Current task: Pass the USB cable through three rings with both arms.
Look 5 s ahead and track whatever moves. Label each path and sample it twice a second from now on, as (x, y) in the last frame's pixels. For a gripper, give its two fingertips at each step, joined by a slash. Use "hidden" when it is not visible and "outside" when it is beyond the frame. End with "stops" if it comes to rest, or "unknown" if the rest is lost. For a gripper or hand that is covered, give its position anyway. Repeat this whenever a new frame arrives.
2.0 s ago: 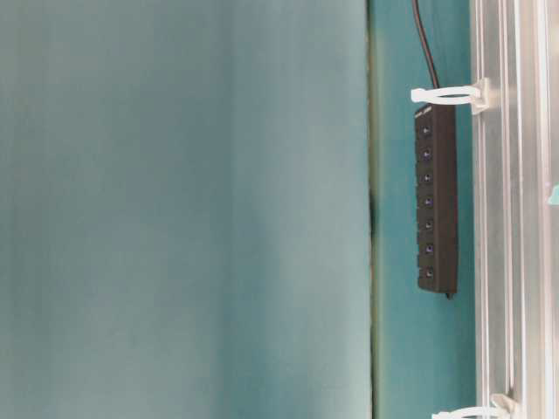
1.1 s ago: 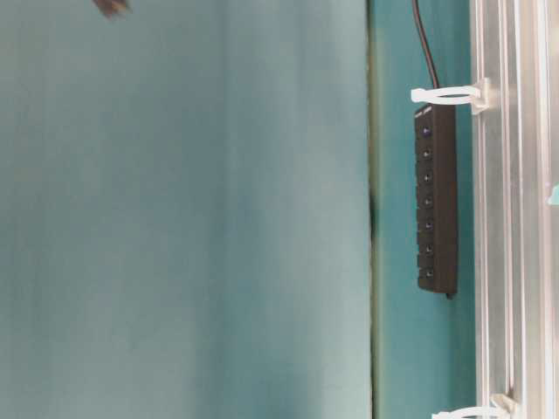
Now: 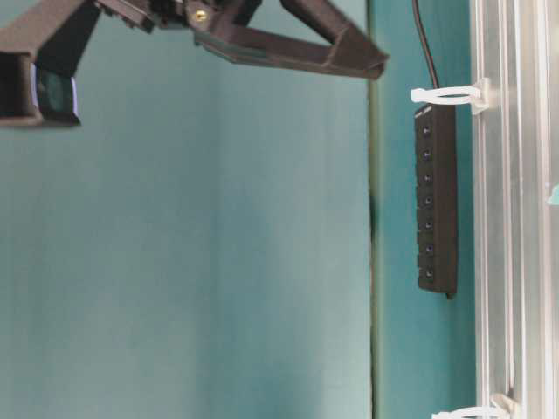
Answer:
right gripper: (387, 59)/(380, 74) (452, 38)/(448, 51) (492, 62)/(451, 94) (548, 86)/(486, 121) (557, 97)/(539, 127) (557, 69)/(557, 96) (557, 61)/(557, 86) (557, 63)/(557, 87) (557, 64)/(557, 88) (557, 77)/(557, 87) (557, 80)/(557, 86)

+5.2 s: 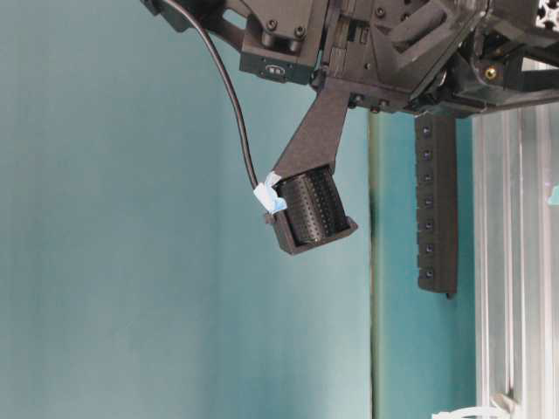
black USB cable: hidden hidden (552, 120) (461, 112) (354, 63) (313, 18) hidden hidden hidden hidden hidden
right gripper: (557, 80)/(557, 86) (557, 66)/(557, 72) (557, 54)/(557, 61) (482, 70)/(475, 78) (372, 32)/(366, 38) (329, 0)/(323, 0) outside outside outside outside outside

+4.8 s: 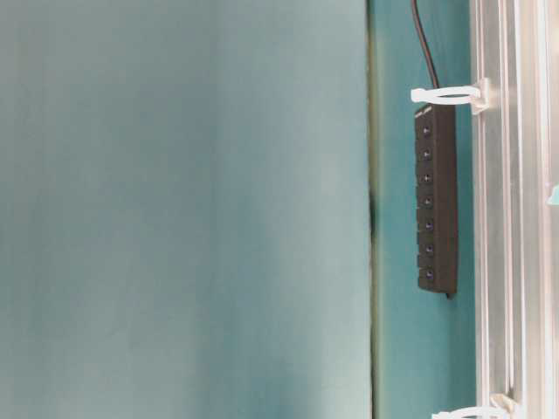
left gripper: outside outside (141, 347)/(135, 346) (171, 265)/(165, 263) (201, 179)/(195, 177) (248, 163)/(251, 170) (348, 39)/(342, 74) (384, 22)/(373, 47) (418, 10)/(401, 23) (447, 0)/(426, 3) (458, 0)/(433, 0)

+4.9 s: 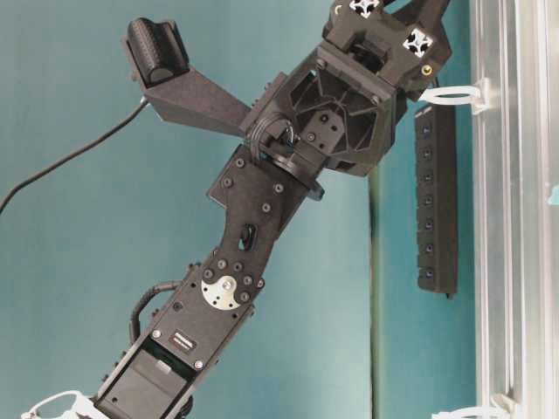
left gripper: (456, 0)/(431, 0) (467, 0)/(441, 0) (475, 0)/(451, 0) (475, 0)/(451, 0) (471, 0)/(451, 0) (469, 0)/(453, 0) (447, 0)/(438, 0) (435, 4)/(429, 3) (431, 5)/(425, 3) (428, 18)/(422, 16) (428, 28)/(422, 26)

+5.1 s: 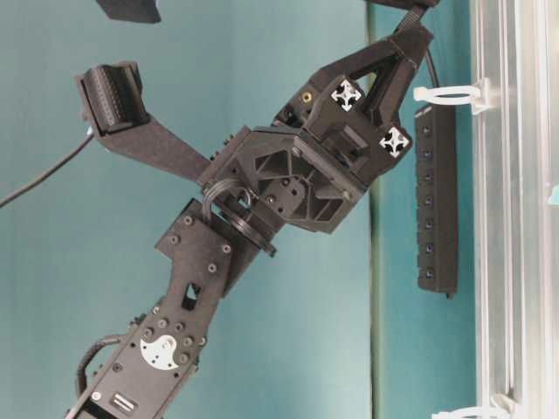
black USB cable: (410, 21) (429, 24) (458, 42) (454, 51) (457, 57) (455, 66) (454, 73) (453, 80) stops
right gripper: (438, 0)/(433, 3) (453, 0)/(447, 0) (479, 7)/(473, 15) (472, 24)/(466, 34) (474, 34)/(468, 44) (473, 47)/(466, 56) (470, 60)/(464, 68) (468, 72)/(462, 80) (470, 78)/(463, 86) stops
left gripper: (428, 30)/(422, 27) (399, 63)/(398, 73) (359, 174)/(362, 182) (348, 194)/(353, 202) (340, 198)/(346, 206) (342, 204)/(349, 212) (351, 203)/(355, 212) (359, 203)/(362, 212) (431, 145)/(419, 154) (474, 111)/(445, 121) (476, 115)/(444, 120)

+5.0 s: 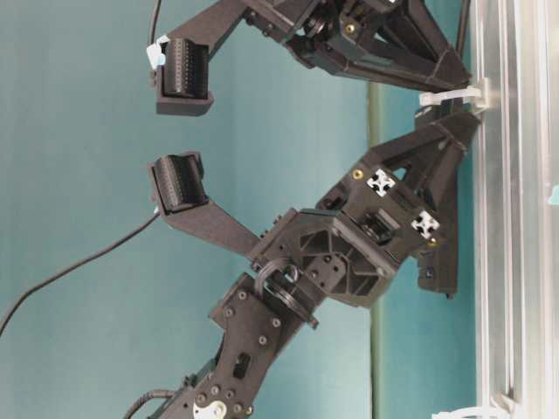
black USB cable: (454, 84) (455, 84) (457, 84) (459, 84) (459, 88) (455, 105) (445, 114) (437, 111) (435, 111) (436, 113) (438, 117)
right gripper: (470, 78)/(463, 86) (472, 79)/(465, 86) (472, 78)/(465, 86) (478, 73)/(463, 83) (498, 57)/(451, 77) (478, 70)/(422, 90) (448, 121)/(395, 131) (443, 147)/(391, 154) (439, 156)/(406, 163) (429, 167)/(420, 174) (425, 180)/(417, 187)
left gripper: (476, 115)/(444, 120) (479, 112)/(449, 114) (468, 118)/(458, 115) (469, 119)/(462, 116) (471, 129)/(464, 125) (464, 169)/(457, 165) (444, 195)/(438, 191) (420, 197)/(413, 192) (411, 196)/(404, 192) (410, 199)/(403, 195) (404, 210)/(397, 206)

